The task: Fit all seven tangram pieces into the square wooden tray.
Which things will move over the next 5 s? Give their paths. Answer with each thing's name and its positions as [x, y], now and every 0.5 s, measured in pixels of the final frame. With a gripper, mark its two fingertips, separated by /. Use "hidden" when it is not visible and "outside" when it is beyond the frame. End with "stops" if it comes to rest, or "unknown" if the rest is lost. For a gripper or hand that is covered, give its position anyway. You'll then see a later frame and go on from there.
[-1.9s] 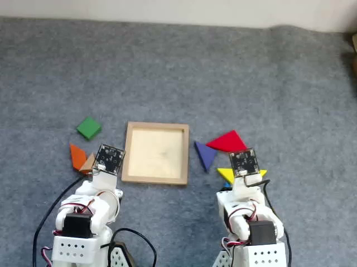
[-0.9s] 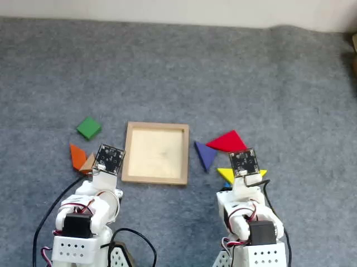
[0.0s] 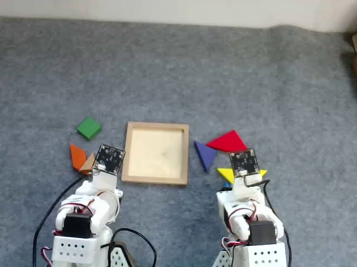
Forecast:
red triangle: [231, 144] [231, 144] [231, 144] [231, 144] [231, 144] [231, 144] [230, 142] [229, 142] [209, 136] [177, 124] [165, 130]
right gripper: [237, 192]/[242, 191] [247, 189]/[252, 188] [264, 177]/[271, 177] [253, 168]/[261, 163] [241, 159]/[251, 149] [229, 150]/[240, 135] [228, 148]/[238, 135] [227, 147]/[235, 137] [207, 139]/[214, 133] [173, 126]/[181, 124] [163, 130]/[172, 128]

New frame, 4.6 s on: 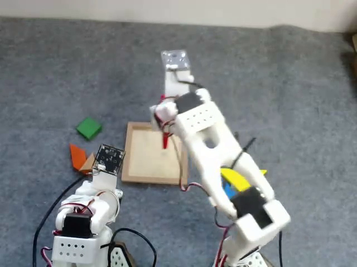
red triangle: [170, 122] [164, 132] [157, 143] [150, 150] [143, 152] [135, 154] stops
right gripper: [166, 123]/[175, 122] [162, 132]/[171, 130] [159, 140]/[168, 138] [156, 148]/[165, 144] [152, 152]/[161, 147] [148, 157]/[156, 151] [176, 139]/[185, 134] [205, 155]/[215, 150] [221, 174]/[236, 166] [227, 180]/[245, 170] [228, 179]/[245, 169]

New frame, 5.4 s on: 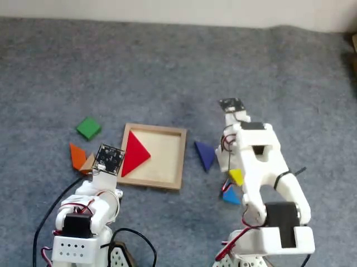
right gripper: [231, 171]/[248, 164] [239, 169]/[250, 157] [236, 177]/[246, 164] [237, 177]/[247, 163] [239, 177]/[247, 163] [241, 176]/[248, 163] [242, 174]/[249, 160] [247, 173]/[254, 158] [248, 179]/[252, 163] [249, 183]/[253, 167] [251, 182]/[256, 166]

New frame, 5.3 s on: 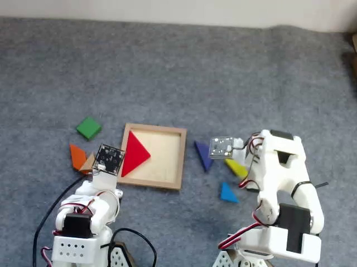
yellow triangle: [248, 170] [247, 169] [240, 167] [239, 169] hidden hidden [243, 171] hidden hidden hidden hidden
right gripper: [252, 180]/[255, 166] [250, 180]/[254, 165] [243, 177]/[251, 164] [235, 176]/[245, 163] [233, 178]/[244, 165] [230, 180]/[242, 168] [233, 179]/[243, 168] [214, 167]/[221, 157] [188, 158]/[191, 147] [166, 156]/[168, 145] [162, 153]/[165, 143]

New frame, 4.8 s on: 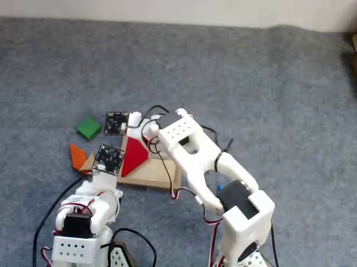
yellow triangle: hidden hidden [159, 135] [156, 141] stops
right gripper: [161, 156]/[162, 145] [164, 150]/[169, 140] [167, 145]/[174, 136] [161, 151]/[168, 141] [178, 136]/[186, 128] [193, 149]/[202, 143] [200, 163]/[212, 157] [199, 164]/[213, 157] [203, 166]/[217, 159] [214, 187]/[227, 178] [221, 200]/[233, 190]

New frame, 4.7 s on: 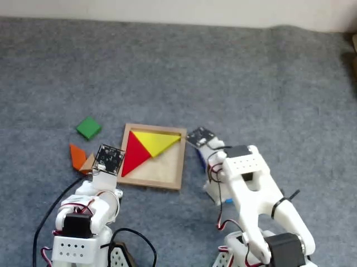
small blue triangle: [228, 195] hidden hidden hidden hidden hidden hidden [168, 156] [168, 159] [168, 159] [174, 153]
right gripper: [220, 201]/[233, 190] [221, 200]/[233, 190] [223, 199]/[233, 190] [219, 196]/[227, 188] [190, 181]/[199, 174] [168, 167]/[177, 161] [160, 158]/[171, 154] [160, 157]/[173, 153] [160, 156]/[172, 152] [160, 157]/[171, 151] [167, 156]/[177, 150]

